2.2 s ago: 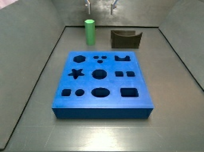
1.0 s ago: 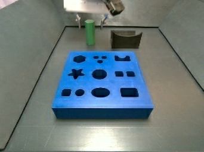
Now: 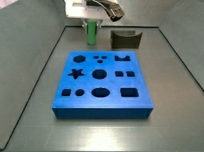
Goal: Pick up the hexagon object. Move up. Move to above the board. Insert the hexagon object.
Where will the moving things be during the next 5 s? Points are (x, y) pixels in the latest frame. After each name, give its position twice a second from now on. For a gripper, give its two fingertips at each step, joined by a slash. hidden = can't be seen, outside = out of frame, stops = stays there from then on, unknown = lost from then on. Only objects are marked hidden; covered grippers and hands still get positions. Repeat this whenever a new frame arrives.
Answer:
green hexagonal peg: (92, 32) (92, 31) (93, 31) (94, 29) (98, 25) (105, 17) (112, 9) (114, 3) (115, 0) (113, 0) (111, 0)
gripper: (96, 35)/(88, 35) (96, 35)/(88, 34) (97, 34)/(89, 33) (97, 32)/(89, 32) (104, 28)/(95, 28) (112, 20)/(103, 20) (117, 11)/(107, 12) (120, 3)/(110, 3) outside outside outside

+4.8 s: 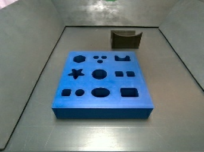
green hexagonal peg: (111, 0) hidden hidden hidden hidden (84, 19) (82, 30) (79, 37) (76, 44) (76, 47) (74, 52)
gripper: outside outside outside outside (102, 3)/(87, 0) (90, 25)/(77, 23) (88, 37)/(77, 33) (86, 44)/(76, 41) (83, 51)/(73, 47) (80, 52)/(71, 48) (80, 58)/(72, 55)

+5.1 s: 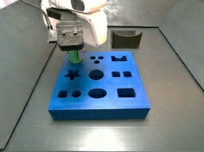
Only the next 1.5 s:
green hexagonal peg: (74, 53) (73, 55) (73, 56) (72, 57)
blue board with shaped holes: (99, 84) (98, 83) (96, 82) (95, 82)

